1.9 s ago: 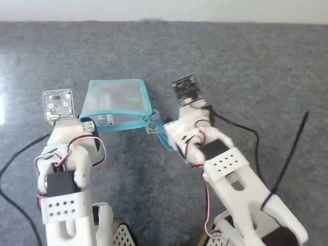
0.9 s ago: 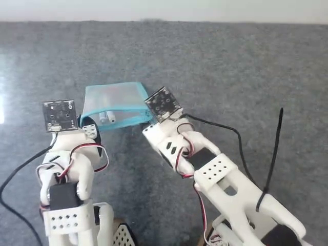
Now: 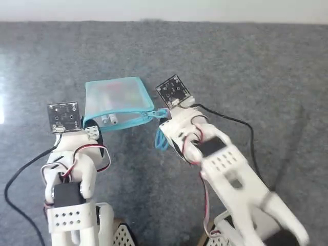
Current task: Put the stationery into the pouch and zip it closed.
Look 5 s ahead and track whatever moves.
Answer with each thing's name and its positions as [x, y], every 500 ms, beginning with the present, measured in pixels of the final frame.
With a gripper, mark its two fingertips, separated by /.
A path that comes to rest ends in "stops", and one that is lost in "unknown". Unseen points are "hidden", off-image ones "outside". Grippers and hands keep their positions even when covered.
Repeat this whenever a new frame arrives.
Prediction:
mesh pouch with turquoise trim: [117, 104] [124, 103] [128, 103] [128, 103] [128, 103] [128, 103] [128, 103] [136, 105] [166, 117] [168, 122] [148, 114]
left gripper: [79, 118]/[83, 117] [92, 122]/[96, 120] [95, 122]/[99, 121] [95, 122]/[99, 121] [95, 122]/[99, 121] [95, 122]/[99, 121] [95, 122]/[99, 121] [101, 124]/[106, 123] [115, 128]/[119, 127] [117, 130]/[121, 129] [102, 125]/[107, 124]
right gripper: [167, 112]/[171, 109] [152, 139]/[155, 137] [173, 129]/[176, 126] [155, 131]/[159, 128] [165, 128]/[169, 125] [167, 128]/[170, 125] [167, 127]/[171, 124] [160, 134]/[164, 131] [142, 158]/[145, 154] [138, 171]/[140, 166] [154, 174]/[160, 161]

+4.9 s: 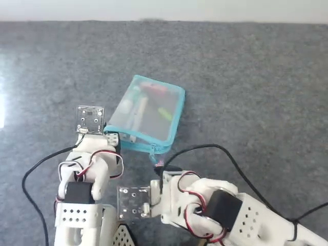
mesh pouch with turquoise trim: [148, 114] [148, 114] [145, 113] [145, 113] [145, 113] [146, 113] [146, 107] [144, 100] [141, 95] [140, 94] [142, 97]
left gripper: [102, 125]/[107, 124] [102, 125]/[107, 124] [102, 125]/[107, 124] [102, 125]/[107, 124] [103, 125]/[107, 124] [104, 125]/[108, 124] [96, 118]/[115, 117] [97, 116]/[127, 117] [117, 123]/[147, 130] [131, 125]/[164, 137] [135, 126]/[167, 138]
right gripper: [153, 177]/[155, 168] [159, 160]/[179, 133] [149, 149]/[171, 131] [150, 153]/[172, 136] [147, 146]/[167, 130] [149, 137]/[160, 129] [154, 121]/[161, 117] [158, 107]/[162, 104] [157, 98]/[162, 95] [157, 95]/[162, 92] [159, 98]/[163, 95]

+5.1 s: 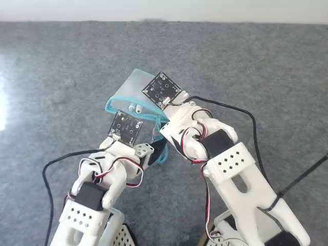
mesh pouch with turquoise trim: [143, 98] [144, 105] [145, 105] [153, 104] [161, 102] [170, 100] [178, 100] [183, 103] [187, 107] [188, 114] [188, 114]
left gripper: [135, 126]/[167, 138] [135, 126]/[166, 137] [136, 128]/[151, 133] [134, 128]/[139, 129] [130, 127]/[134, 128] [126, 127]/[131, 127] [123, 126]/[130, 127] [122, 125]/[144, 129] [120, 124]/[154, 131] [115, 123]/[153, 129] [122, 129]/[158, 138]
right gripper: [159, 99]/[163, 96] [153, 103]/[158, 100] [154, 106]/[159, 103] [160, 108]/[165, 104] [169, 106]/[173, 103] [179, 103]/[183, 100] [186, 100]/[193, 98] [182, 94]/[202, 98] [182, 93]/[212, 99] [198, 115]/[223, 111] [215, 144]/[228, 139]

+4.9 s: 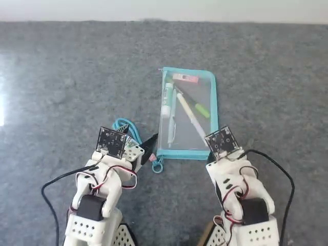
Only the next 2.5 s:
left gripper: [122, 125]/[158, 133] [123, 144]/[156, 154] [125, 154]/[155, 164] stops
right gripper: [212, 142]/[227, 137] [227, 149]/[234, 148] [234, 151]/[239, 150] stops

